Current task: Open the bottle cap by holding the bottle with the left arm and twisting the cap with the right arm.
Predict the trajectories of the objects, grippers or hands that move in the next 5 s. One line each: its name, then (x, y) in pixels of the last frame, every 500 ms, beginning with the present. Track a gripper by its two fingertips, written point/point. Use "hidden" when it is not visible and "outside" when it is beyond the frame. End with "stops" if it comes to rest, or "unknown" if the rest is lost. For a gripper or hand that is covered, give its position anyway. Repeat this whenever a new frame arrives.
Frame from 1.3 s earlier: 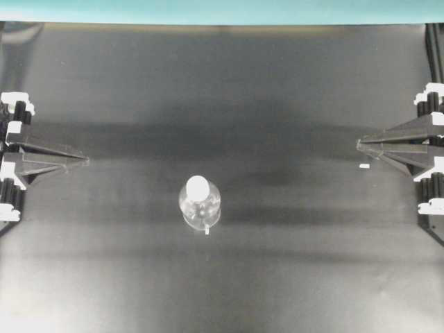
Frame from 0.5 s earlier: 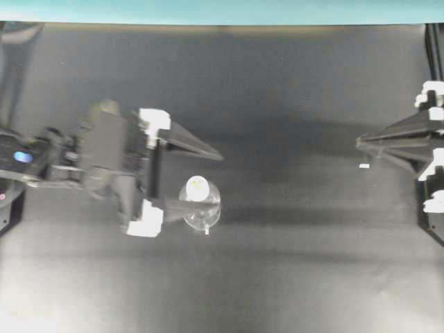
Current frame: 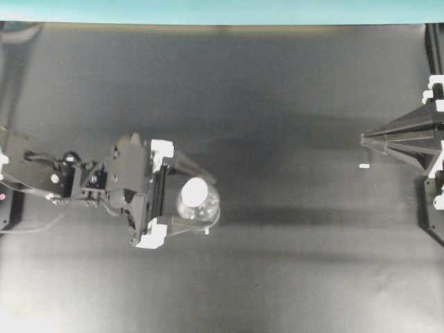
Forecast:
robot's left gripper: (223, 172)/(219, 223) (219, 184)/(217, 228) (220, 192)/(217, 229) (220, 194)/(218, 231) (220, 193)/(217, 230) (219, 193)/(217, 230) (219, 191)/(217, 228) stops
robot's right gripper: (370, 143)/(370, 136) (334, 158)/(334, 152) (273, 202)/(288, 174) (188, 182)/(222, 149) (180, 202)/(214, 168) (193, 198)/(210, 180) (206, 202)/(207, 177) (214, 201)/(203, 178) (213, 204)/(199, 173) (200, 208)/(204, 157) (186, 186)/(219, 148)

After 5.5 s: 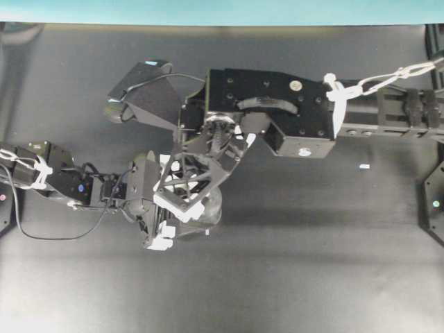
robot's right gripper: (188, 206)/(219, 166) (197, 198)/(212, 178) (203, 198)/(209, 175) (205, 198)/(199, 174) (214, 198)/(201, 176) (214, 197)/(201, 175) (219, 207)/(198, 167) (230, 204)/(214, 153) (251, 200)/(247, 146) (285, 196)/(285, 144) (303, 192)/(301, 140)

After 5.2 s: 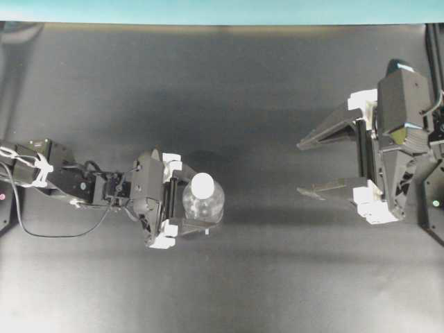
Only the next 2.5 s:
robot's right gripper: (306, 194)/(304, 143) (317, 195)/(315, 145) (317, 195)/(315, 145) (318, 199)/(317, 149) (319, 199)/(317, 149) (320, 203)/(318, 153)

